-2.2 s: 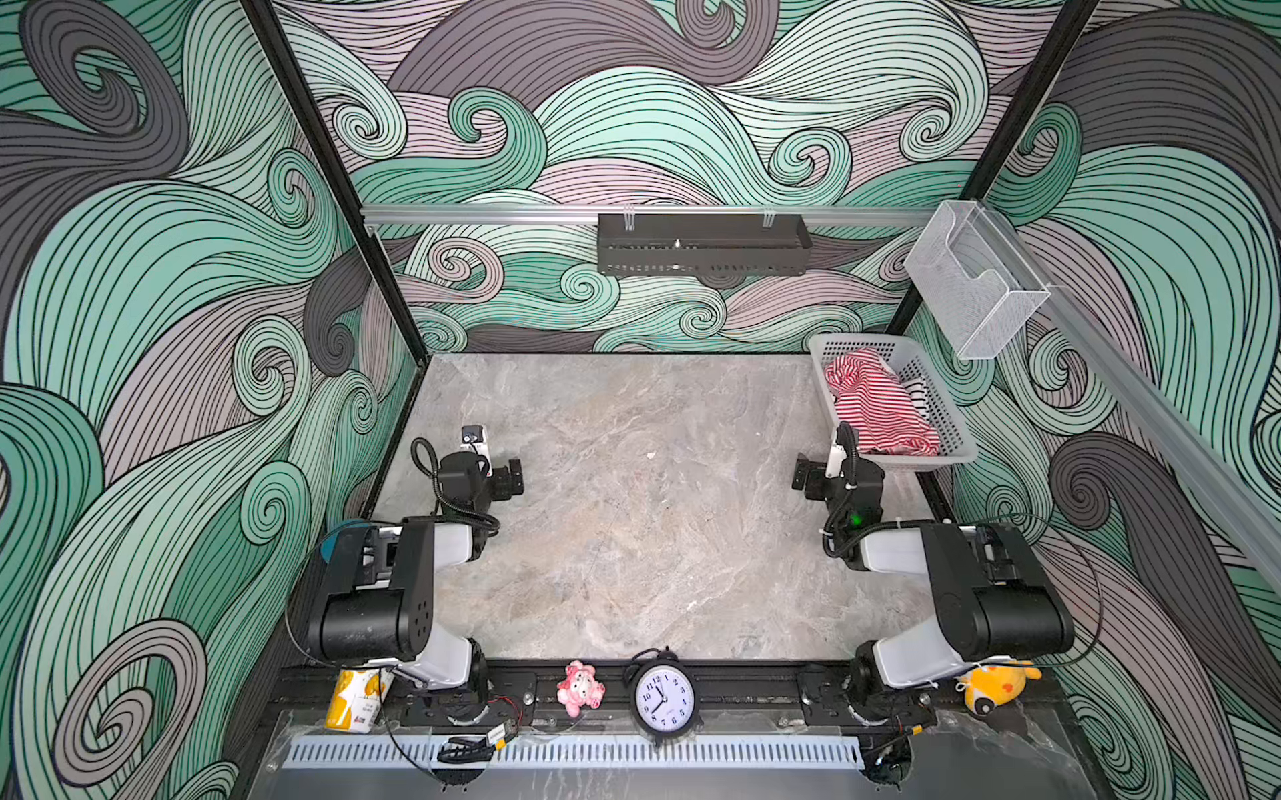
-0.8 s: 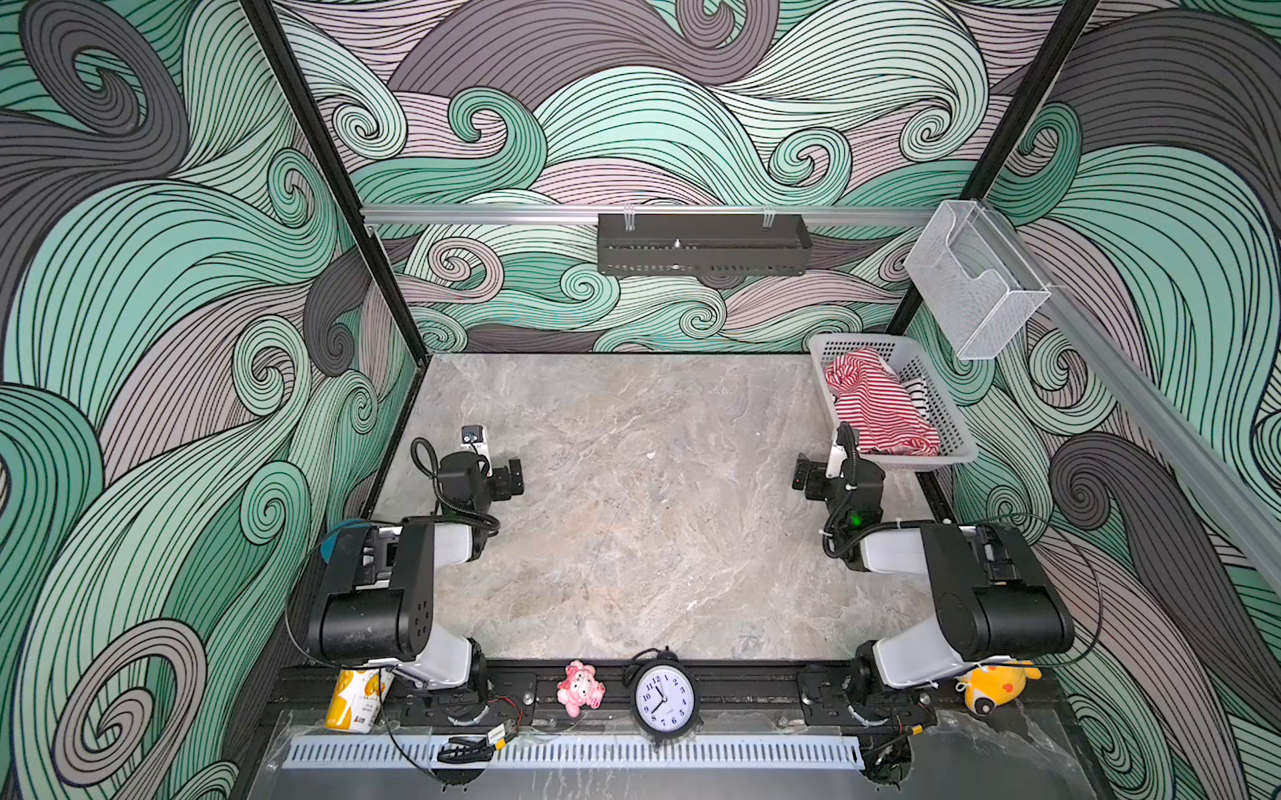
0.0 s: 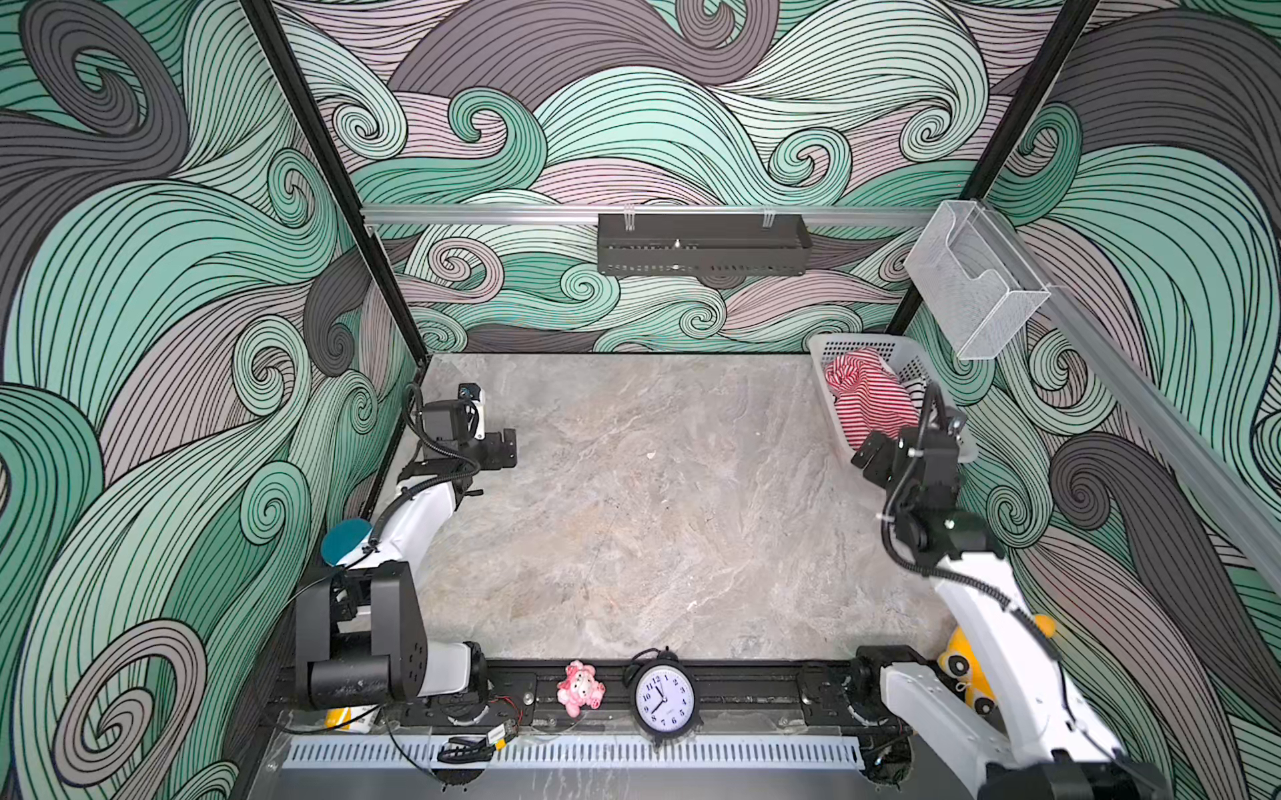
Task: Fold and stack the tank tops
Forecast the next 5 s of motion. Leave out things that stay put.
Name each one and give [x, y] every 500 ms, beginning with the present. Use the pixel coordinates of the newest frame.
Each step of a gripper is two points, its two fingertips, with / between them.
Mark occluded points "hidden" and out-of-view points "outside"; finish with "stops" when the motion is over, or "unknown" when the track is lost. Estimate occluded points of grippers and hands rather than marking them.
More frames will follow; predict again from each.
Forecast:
red and white striped tank top: [877, 406] [877, 406] [877, 406] [877, 406] [872, 400] [859, 384] [739, 434] [648, 344] [616, 426] stops
robot's left gripper: [465, 439]/[512, 438] [478, 458]/[523, 460] [479, 478]/[524, 481] [479, 481]/[524, 485] [482, 486]/[526, 490] [483, 486]/[527, 490] [481, 486]/[526, 490] [479, 486]/[524, 490] [478, 491]/[523, 494] [498, 498]/[539, 501] [538, 508]/[572, 514]
robot's right gripper: [874, 438]/[928, 467] [870, 389]/[912, 405] [846, 411]/[876, 423] [855, 426]/[862, 429] [886, 390]/[886, 390] [868, 315]/[868, 315] [777, 315]/[777, 315] [658, 302]/[658, 302] [595, 458]/[596, 458] [584, 466]/[614, 461] [658, 485]/[671, 488]

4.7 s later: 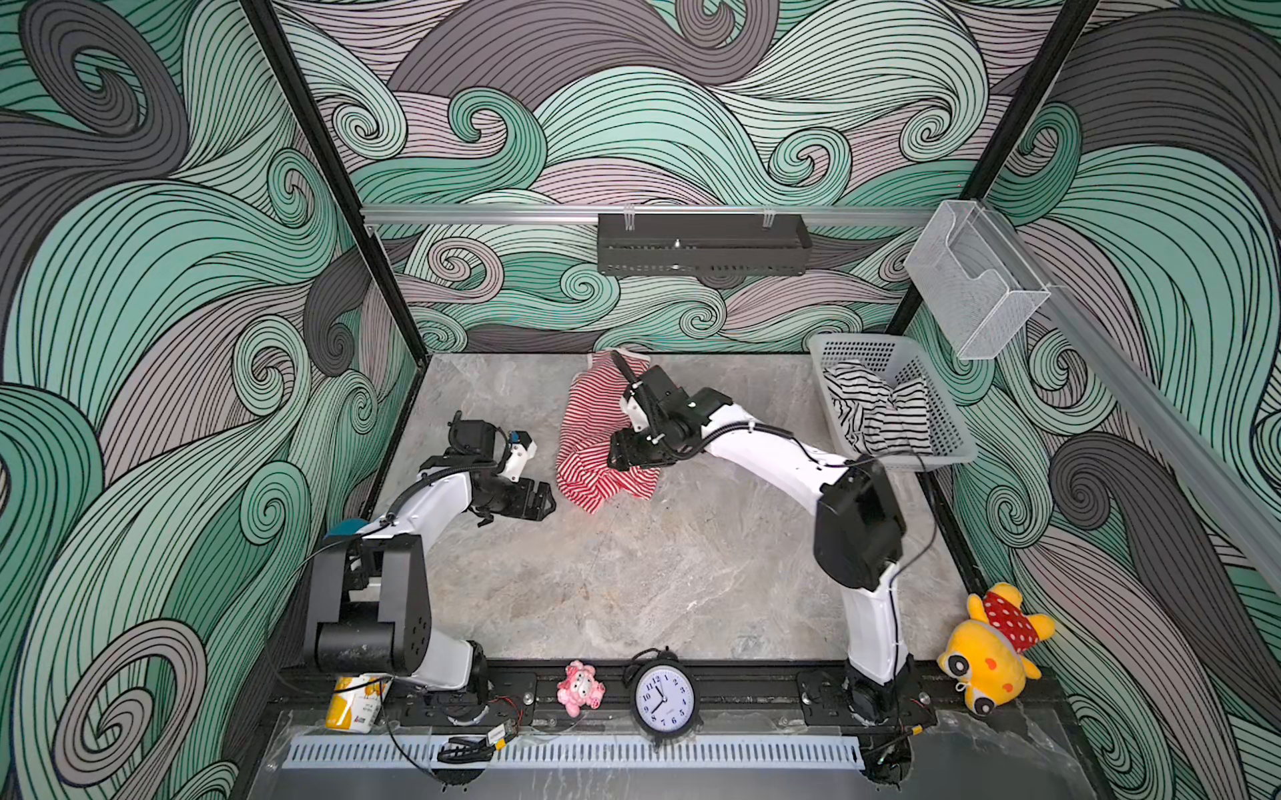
robot's left gripper: [517, 501]/[555, 506] [547, 505]/[579, 511] [549, 509]/[581, 513] [548, 509]/[581, 514] [546, 506]/[580, 512] [544, 506]/[578, 511] [543, 506]/[577, 512] [542, 510]/[577, 516] [541, 508]/[576, 515] [547, 515]/[578, 521] [558, 527]/[575, 532]
robot's right gripper: [611, 463]/[639, 460] [652, 493]/[663, 497] [643, 490]/[650, 494] [639, 494]/[649, 499] [643, 497]/[653, 502] [642, 494]/[651, 496] [645, 497]/[655, 499] [645, 495]/[654, 497] [651, 496]/[652, 496] [678, 508]/[678, 508] [682, 525]/[683, 525]

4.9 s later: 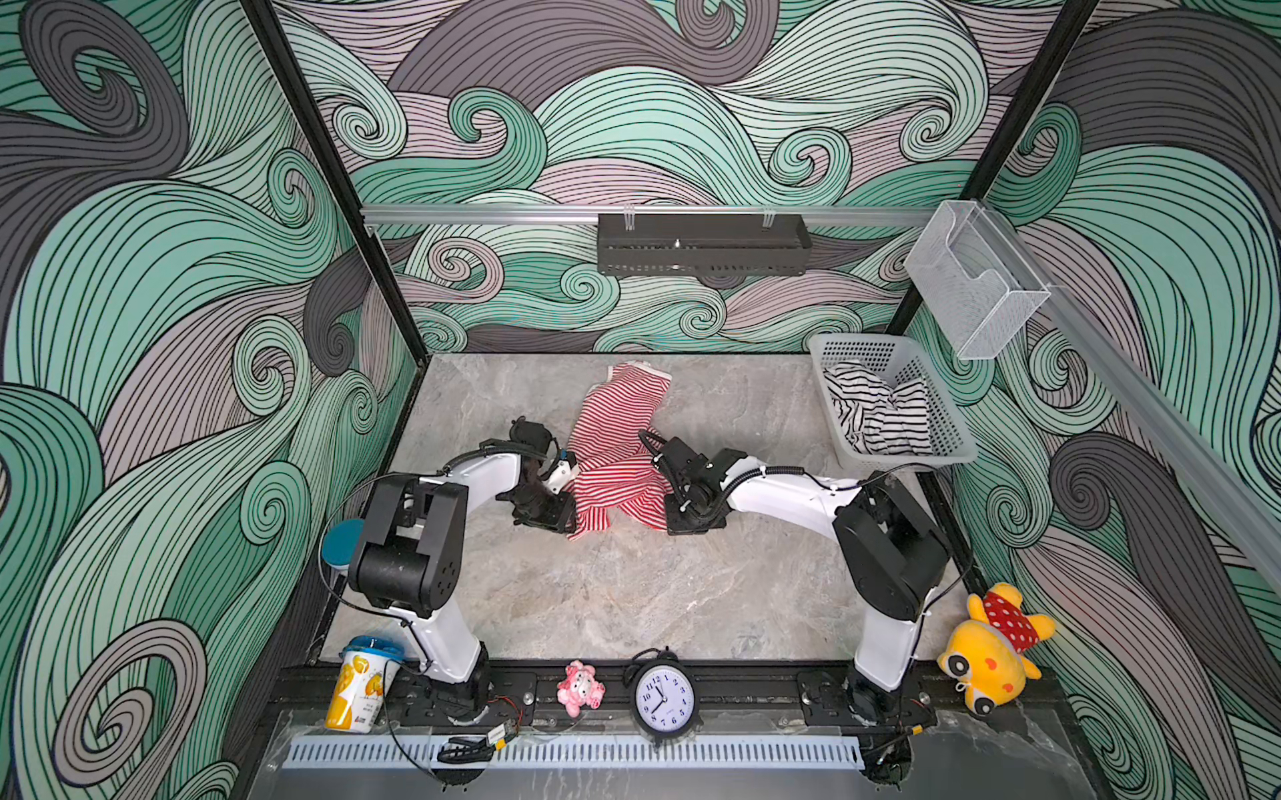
red and white striped tank top: [617, 454] [617, 454] [611, 459] [608, 463] [608, 464] [606, 464] [608, 463] [627, 472] [642, 472] [636, 455] [623, 411]
robot's left gripper: [557, 526]/[575, 530] [565, 529]/[571, 531] [542, 524]/[543, 524] [506, 506]/[511, 508] [495, 516]/[514, 523] [503, 521]/[513, 524] [508, 521]/[509, 521] [509, 469]/[509, 469] [478, 398]/[479, 398] [460, 362]/[461, 363] [485, 305]/[486, 305]
robot's right gripper: [683, 526]/[684, 526] [681, 525]/[681, 525] [683, 526]/[683, 526] [690, 527]/[690, 527] [683, 533]/[683, 533] [683, 533]/[683, 533] [689, 528]/[689, 528] [719, 471]/[719, 471] [791, 404]/[791, 404] [822, 386]/[823, 386] [758, 304]/[758, 304]

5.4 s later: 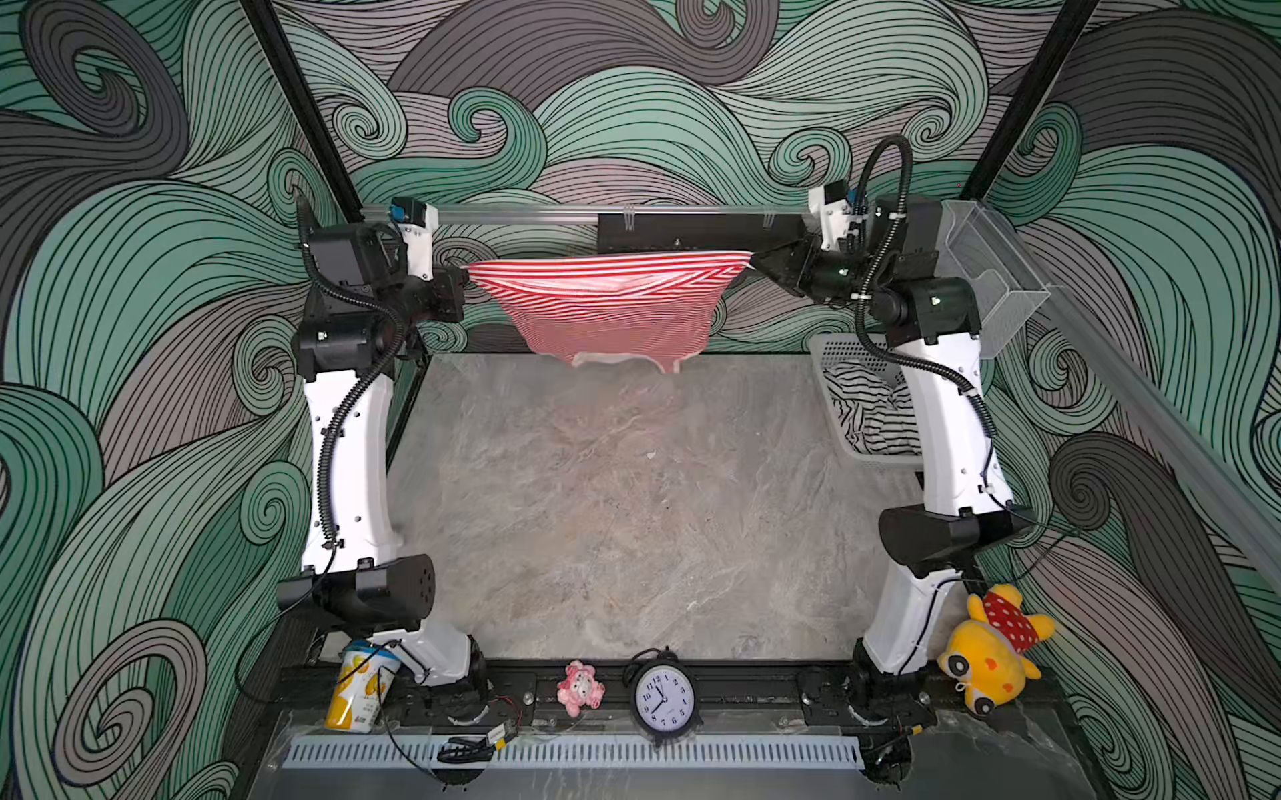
red and white striped tank top: [611, 304] [623, 397] [631, 453] [635, 474] stops
robot's left gripper: [461, 272]/[462, 272] [507, 460]/[508, 460] [519, 536]/[519, 536] [520, 567]/[523, 569] [501, 565]/[517, 578] [531, 532]/[544, 541] [543, 555]/[554, 565] [556, 567]/[566, 579] [562, 482]/[575, 496] [559, 419]/[573, 429] [544, 430]/[558, 441]
robot's right gripper: [755, 259]/[756, 259] [736, 445]/[736, 445] [747, 518]/[748, 518] [745, 554]/[746, 554] [748, 571]/[771, 578] [737, 556]/[745, 558] [744, 566]/[751, 567] [757, 530]/[768, 533] [682, 526]/[708, 527] [649, 546]/[677, 547] [670, 530]/[698, 535]

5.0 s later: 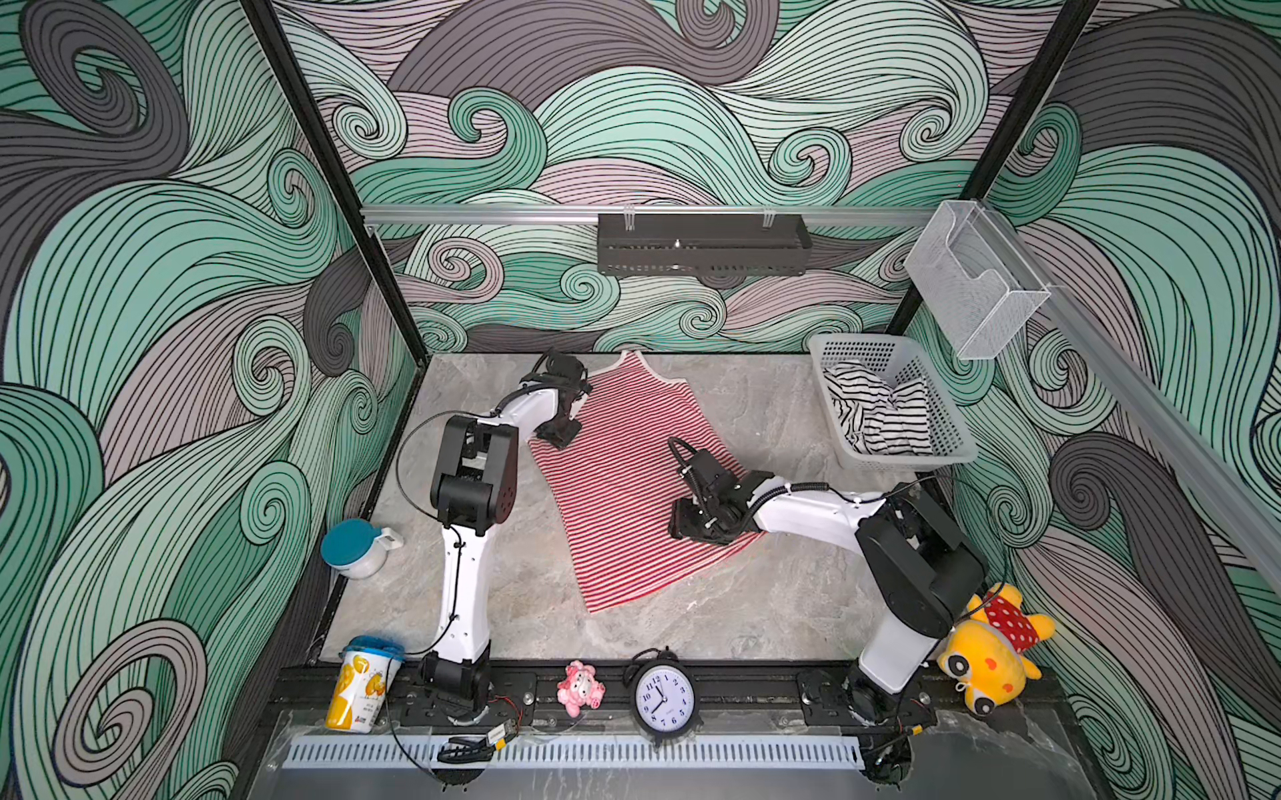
robot's left gripper: [544, 430]/[558, 441] [527, 486]/[541, 498] [534, 487]/[549, 500] [532, 489]/[547, 501] [540, 517]/[555, 530] [545, 516]/[561, 531] [546, 532]/[561, 548] [544, 534]/[559, 551] [547, 538]/[561, 555] [552, 547]/[565, 566] [558, 555]/[568, 572]
robot's right gripper: [670, 530]/[698, 535] [691, 464]/[716, 473] [687, 455]/[714, 461] [703, 536]/[733, 541] [726, 524]/[756, 533] [749, 546]/[776, 558] [766, 553]/[783, 566] [766, 554]/[774, 560] [769, 557]/[769, 557] [768, 543]/[768, 543] [768, 543]/[768, 543]

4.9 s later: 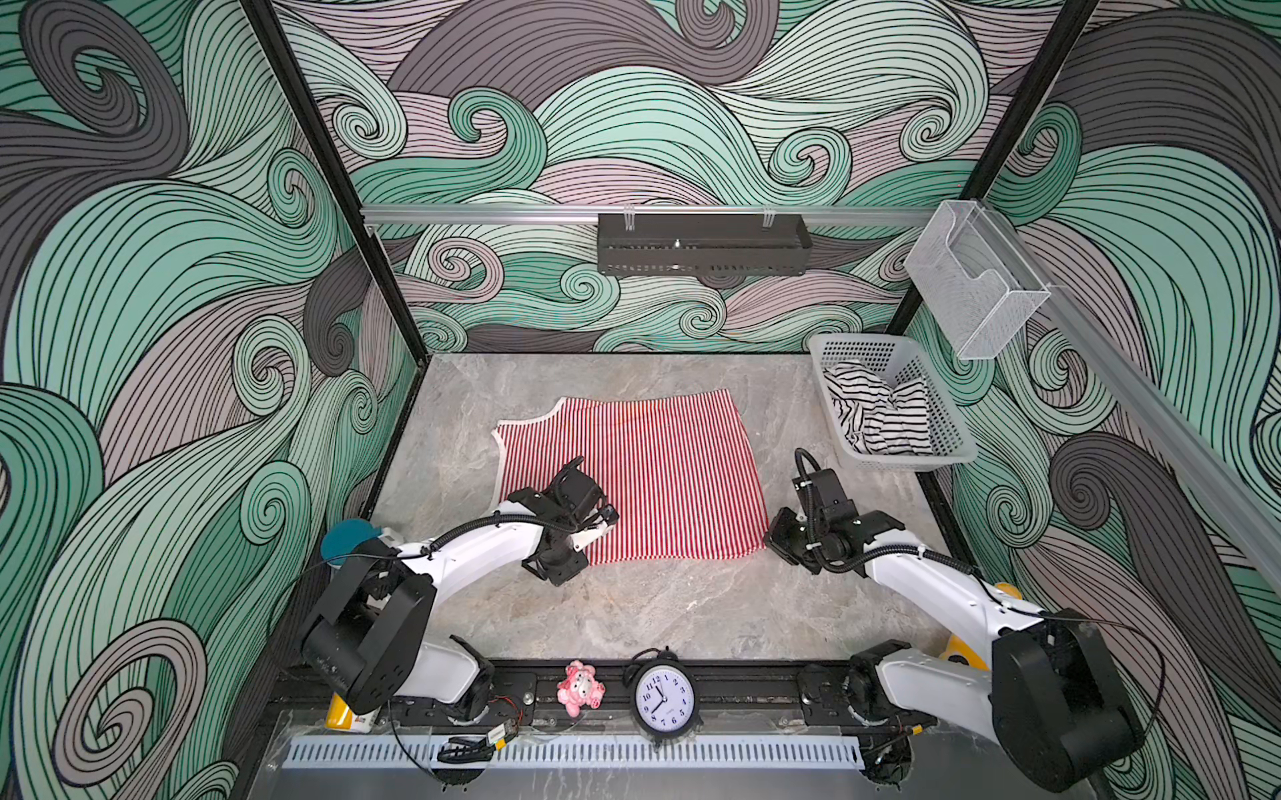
red and white striped tank top: [637, 480] [637, 482] [637, 486] [636, 479] [634, 476] [634, 476] [634, 476] [634, 476] [632, 483] [628, 506] [628, 508]
robot's left gripper: [558, 552]/[569, 571] [560, 567]/[562, 570] [567, 574]/[568, 575] [564, 530]/[565, 531] [564, 507]/[565, 508] [543, 486]/[551, 496] [518, 543]/[525, 552] [499, 537]/[505, 544] [497, 542]/[502, 549] [485, 564]/[489, 572] [504, 477]/[518, 492]
robot's right gripper: [768, 543]/[768, 543] [768, 544]/[769, 544] [779, 536]/[780, 536] [776, 492]/[776, 492] [760, 463]/[760, 463] [742, 459]/[758, 469] [735, 489]/[742, 494] [734, 492]/[742, 497] [733, 521]/[742, 525] [750, 561]/[763, 567] [739, 475]/[758, 484]

